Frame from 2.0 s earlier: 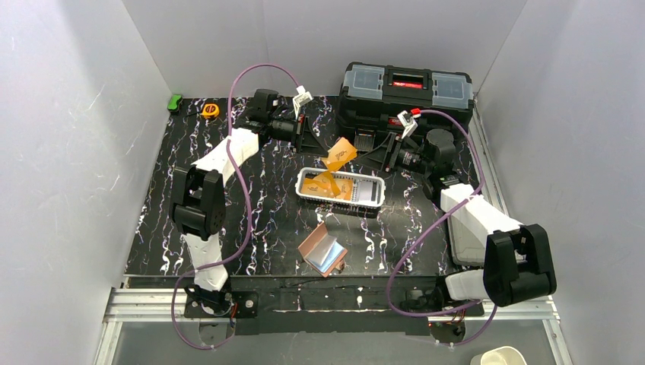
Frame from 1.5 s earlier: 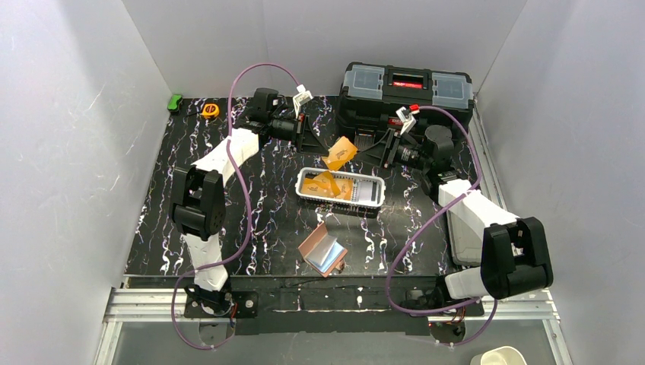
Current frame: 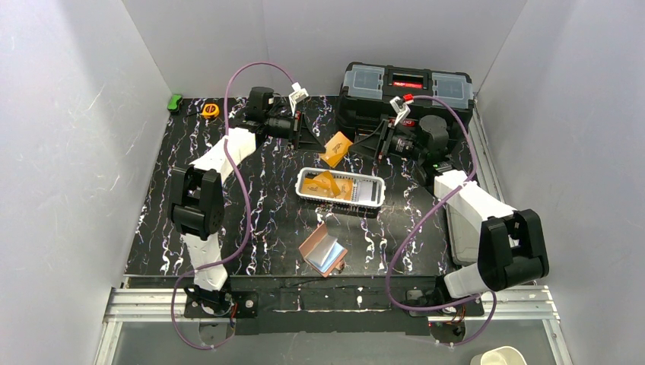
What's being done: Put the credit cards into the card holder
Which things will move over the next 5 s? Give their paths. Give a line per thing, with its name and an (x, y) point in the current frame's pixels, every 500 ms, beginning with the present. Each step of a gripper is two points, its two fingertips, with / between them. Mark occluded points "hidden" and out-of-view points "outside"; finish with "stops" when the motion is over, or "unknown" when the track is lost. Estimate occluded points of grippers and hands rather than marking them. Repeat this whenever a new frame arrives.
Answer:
orange credit card: (336, 149) (334, 147) (332, 146) (333, 144) (334, 143) (337, 148) (334, 172) (322, 200) (322, 203) (341, 232) (352, 253)
left gripper: (326, 152)/(324, 148) (326, 154)/(324, 149) (326, 155)/(324, 150) (327, 155)/(325, 150) (329, 155)/(327, 150) (327, 162)/(327, 158) (320, 179)/(323, 175) (314, 189)/(317, 186) (314, 191)/(317, 188) (311, 208)/(316, 206) (310, 233)/(315, 231)
right gripper: (350, 146)/(352, 151) (345, 145)/(347, 149) (340, 144)/(342, 148) (337, 145)/(339, 149) (335, 148)/(337, 152) (336, 155)/(338, 159) (334, 178)/(336, 182) (321, 200)/(323, 204) (316, 193)/(319, 197) (337, 223)/(340, 226) (348, 245)/(351, 248)

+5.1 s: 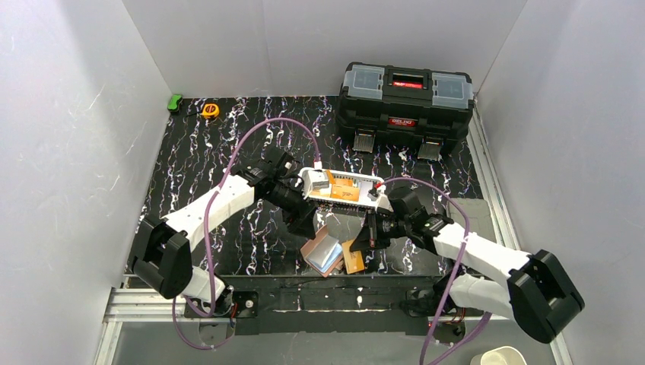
orange credit card: (354, 256) (350, 254) (337, 246) (322, 242) (319, 242) (331, 249) (340, 262) (341, 263) (339, 261) (339, 260) (335, 249)
brown card holder with clear sleeves: (322, 250) (322, 250) (322, 252) (319, 252) (314, 249) (316, 249) (329, 257) (333, 261) (334, 262) (334, 261) (327, 254)
left gripper: (309, 238)/(315, 236) (309, 238)/(314, 236) (307, 240)/(312, 238) (305, 238)/(311, 236) (298, 241)/(305, 238) (292, 240)/(299, 237) (300, 232)/(306, 230) (307, 238)/(313, 236) (313, 246)/(319, 243) (317, 247)/(322, 245) (310, 240)/(316, 238)
right gripper: (350, 248)/(353, 251) (346, 245)/(349, 248) (333, 236)/(336, 239) (319, 233)/(322, 236) (317, 232)/(320, 235) (327, 240)/(330, 243) (336, 252)/(339, 255) (337, 253)/(340, 257) (335, 252)/(338, 255) (335, 251)/(338, 254) (331, 241)/(334, 244)

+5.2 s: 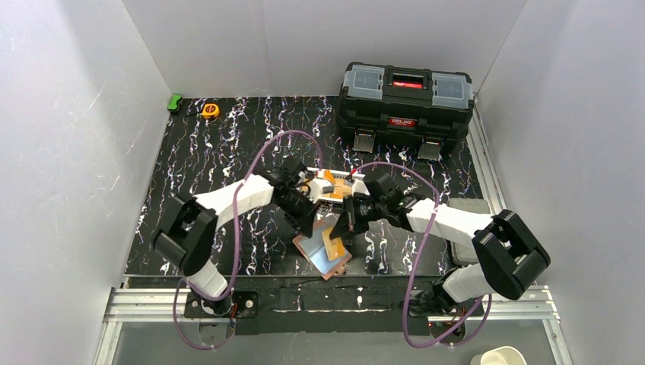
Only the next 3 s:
orange credit card: (334, 243) (334, 244) (334, 254) (336, 261) stops
brown card holder with clear sleeves: (322, 250) (304, 245) stops
left gripper: (305, 236)/(311, 234) (288, 236)/(294, 235) stops
right gripper: (330, 235)/(333, 238) (330, 236)/(333, 239) (329, 245)/(332, 248) (332, 252)/(335, 255) stops

